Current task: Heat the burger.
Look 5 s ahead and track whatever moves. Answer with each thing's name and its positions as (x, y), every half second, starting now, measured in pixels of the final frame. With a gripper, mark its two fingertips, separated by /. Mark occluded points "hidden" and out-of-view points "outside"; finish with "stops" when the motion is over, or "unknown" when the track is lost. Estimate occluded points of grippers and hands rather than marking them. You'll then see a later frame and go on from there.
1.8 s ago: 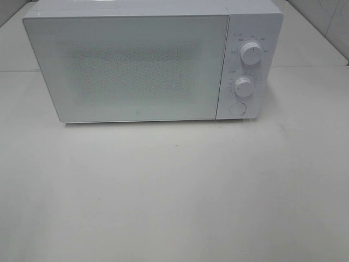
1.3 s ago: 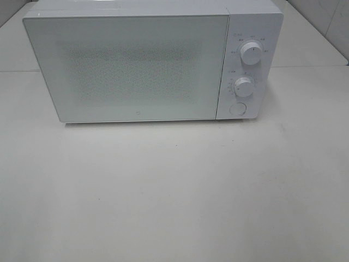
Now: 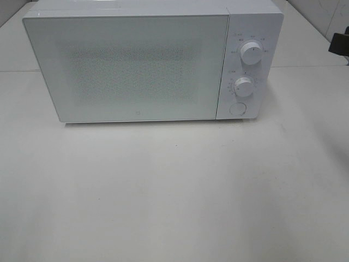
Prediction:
white microwave door: (132, 69) (132, 69) (132, 69) (132, 69) (132, 69) (132, 69) (132, 69) (132, 69) (131, 73) (121, 90) (96, 117)
right gripper: outside (322, 77)/(324, 80) (308, 80)/(310, 83) (284, 106)/(285, 109) (254, 111)/(255, 114) (238, 109)/(239, 112) (236, 107)/(237, 111) stops

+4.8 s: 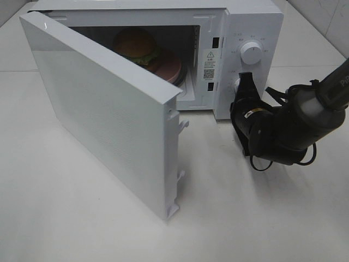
white microwave door: (105, 110) (81, 126) stops
right gripper: (236, 106)/(237, 109) (234, 106)/(235, 110) (231, 122)/(233, 125) (230, 140)/(233, 141) (244, 102)/(248, 102) (243, 98)/(243, 112) (225, 103)/(226, 122) (207, 108)/(208, 132) (184, 88)/(185, 114) (165, 81)/(166, 108) (156, 78)/(157, 104)

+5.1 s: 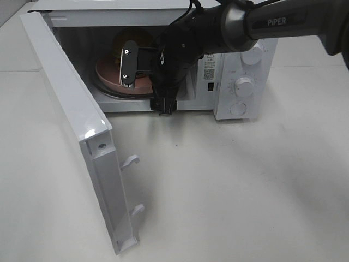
pink plate: (139, 70) (139, 70) (141, 72) (148, 75) (150, 82) (150, 92) (152, 94) (165, 98) (189, 101) (219, 102) (264, 108)
burger with lettuce and cheese: (136, 53) (136, 53) (140, 54) (149, 55) (150, 63) (148, 72) (149, 72) (163, 74) (188, 73) (221, 72) (268, 75)
right gripper: (153, 77)/(154, 103) (154, 79)/(155, 103) (154, 84)/(155, 96) (157, 88)/(158, 94) (162, 95)/(163, 101) (166, 103)/(168, 109) (174, 105)/(176, 111) (192, 108)/(194, 114) (224, 110)/(226, 116) (263, 111)/(266, 118) (318, 117)/(321, 125)

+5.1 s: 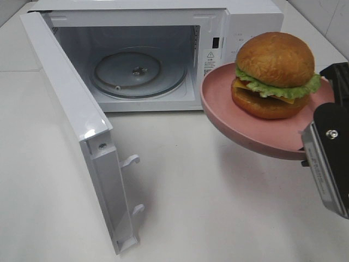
pink plate: (270, 109) (324, 112) (342, 105) (345, 116) hidden hidden hidden hidden hidden hidden hidden
burger with lettuce and cheese: (275, 75) (329, 78) (346, 73) hidden hidden hidden hidden hidden hidden hidden hidden
right gripper: (326, 118)/(328, 126) outside outside outside outside outside outside outside (347, 183)/(348, 195) outside outside

